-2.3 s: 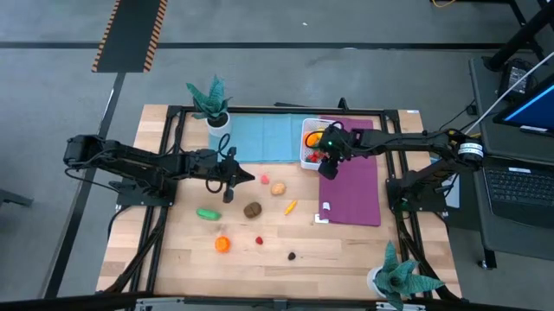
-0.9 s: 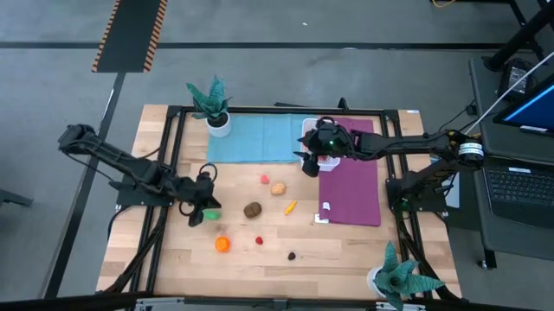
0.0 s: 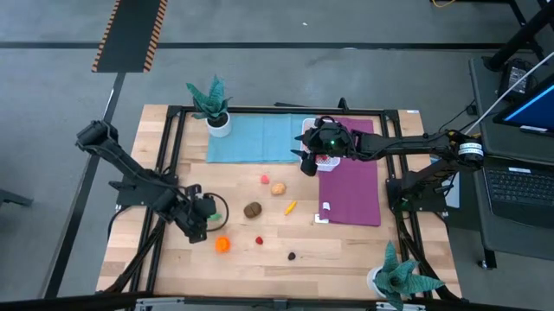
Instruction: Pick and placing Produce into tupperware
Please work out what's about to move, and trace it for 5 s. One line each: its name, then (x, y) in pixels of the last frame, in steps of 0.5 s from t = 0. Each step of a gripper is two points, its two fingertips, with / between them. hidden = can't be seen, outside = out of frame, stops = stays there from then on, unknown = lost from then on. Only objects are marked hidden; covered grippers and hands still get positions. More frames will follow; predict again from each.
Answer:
green toy cucumber: (208, 213) (208, 213) (208, 214) (209, 215) hidden hidden hidden hidden hidden (238, 200) (250, 201)
robot's left gripper: (209, 215)/(210, 216) (209, 212)/(210, 219) (207, 209)/(209, 222) (207, 208)/(209, 221) (206, 207)/(208, 220) (205, 206)/(207, 219) (205, 209)/(207, 217) (205, 209)/(207, 217) (215, 204)/(217, 210) (232, 199)/(234, 205) (251, 198)/(252, 205)
robot's right gripper: (291, 151)/(295, 139) (291, 151)/(295, 140) (291, 151)/(295, 140) (292, 151)/(295, 140) (293, 154)/(297, 143) (292, 153)/(296, 142) (292, 156)/(295, 145) (292, 156)/(295, 144) (293, 157)/(296, 145) (301, 164)/(303, 153) (303, 176)/(303, 165)

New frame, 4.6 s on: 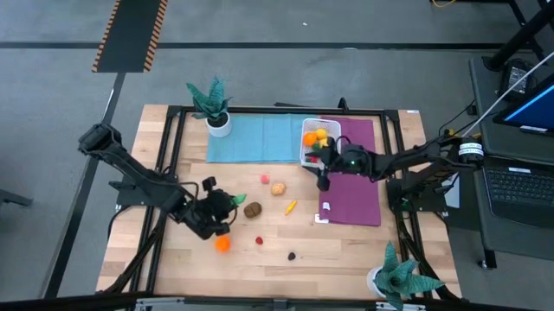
green toy cucumber: (238, 200) (253, 201) (254, 196) (258, 190) (264, 183) (274, 181) (283, 180) stops
robot's left gripper: (236, 198)/(238, 204) (253, 199)/(254, 206) (256, 197)/(256, 204) (259, 187)/(258, 194) (270, 184)/(269, 190) (285, 180)/(283, 187) (286, 179)/(284, 186) (286, 180)/(284, 186) (285, 180)/(283, 186) (286, 179)/(283, 187) (284, 175)/(280, 186)
robot's right gripper: (302, 167)/(304, 156) (302, 177)/(302, 165) (301, 181)/(301, 169) (301, 181)/(300, 169) (296, 181)/(295, 168) (294, 185)/(293, 172) (286, 185)/(284, 172) (275, 185)/(273, 172) (275, 186)/(274, 176) stops

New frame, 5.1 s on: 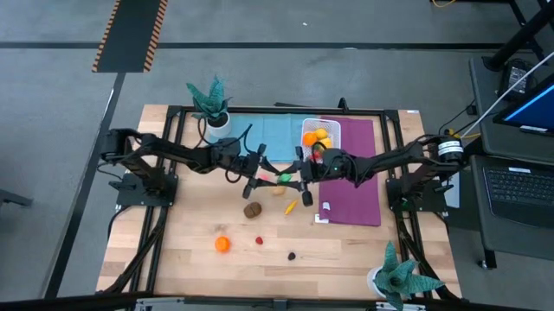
green toy cucumber: (285, 178) (289, 167) (299, 156) (314, 149) (330, 142) (324, 143) (324, 145) (325, 145) (325, 151) hidden hidden
robot's left gripper: (281, 175)/(278, 185) (261, 169)/(259, 180) (250, 165)/(250, 176) stops
robot's right gripper: (277, 183)/(276, 176) (279, 176)/(279, 169) (288, 152)/(292, 146) (304, 145)/(309, 140) (323, 140)/(328, 136) (315, 145)/(319, 140) (317, 148)/(319, 142) (319, 150)/(321, 144) (316, 157)/(317, 151) (315, 164)/(316, 158) (313, 165)/(314, 156)

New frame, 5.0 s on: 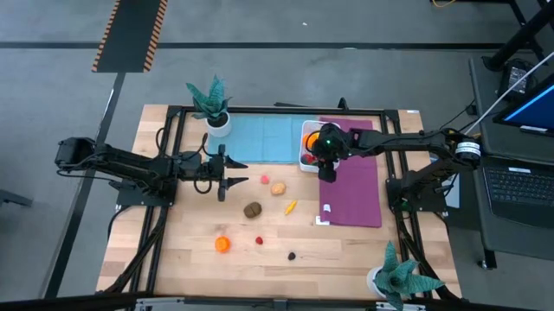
robot's left gripper: (249, 168)/(249, 178) (249, 167)/(249, 178) (248, 167)/(249, 177) (248, 167)/(248, 177) (248, 167)/(248, 178) (248, 167)/(248, 177) (248, 165)/(249, 180) (248, 163)/(248, 186) (240, 183)/(241, 207) (227, 204)/(230, 229) (219, 224)/(228, 247)
robot's right gripper: (313, 165)/(314, 156) (311, 155)/(313, 145) (307, 170)/(307, 158) (307, 175)/(307, 164) stops

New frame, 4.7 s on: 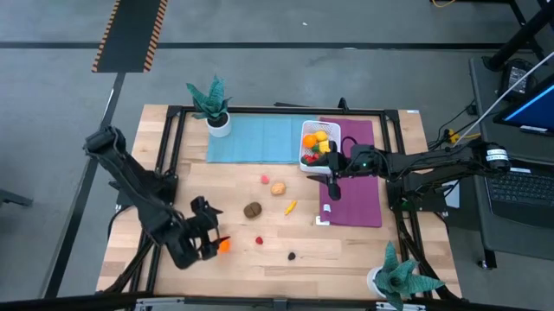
robot's left gripper: (223, 212)/(229, 236) (221, 234)/(231, 256) (221, 239)/(231, 261) (224, 240)/(233, 263) (224, 241)/(235, 263) (217, 237)/(228, 256) (216, 236)/(228, 254) (215, 235)/(228, 252) (215, 235)/(228, 249) (217, 234)/(227, 245) (218, 235)/(227, 244)

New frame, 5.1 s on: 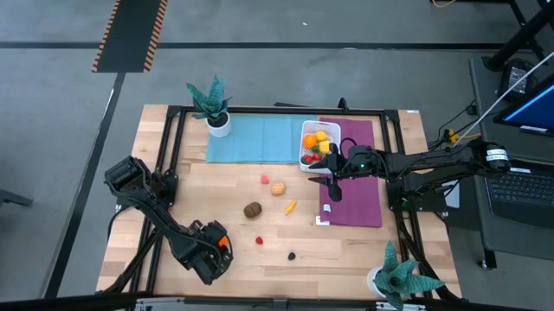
orange toy fruit: (222, 243) (242, 236) (261, 229) (270, 217) (265, 197) (265, 185) (269, 180) (271, 175) (270, 174) (268, 176) (267, 178)
robot's left gripper: (218, 234)/(227, 244) (226, 225)/(234, 236) (258, 220)/(262, 234) (282, 212)/(282, 228) (272, 194)/(270, 207) (271, 181)/(268, 193) (276, 179)/(273, 191) (277, 171)/(274, 183) (275, 169)/(272, 181) (273, 174)/(270, 185) (272, 176)/(268, 187)
robot's right gripper: (309, 179)/(309, 169) (309, 179)/(309, 169) (309, 180)/(308, 169) (309, 182)/(308, 172) (309, 182)/(308, 171) (307, 178)/(306, 166) (305, 175)/(305, 163) (291, 173)/(291, 156) (285, 182)/(283, 166) (276, 187)/(271, 172) (269, 188)/(263, 174)

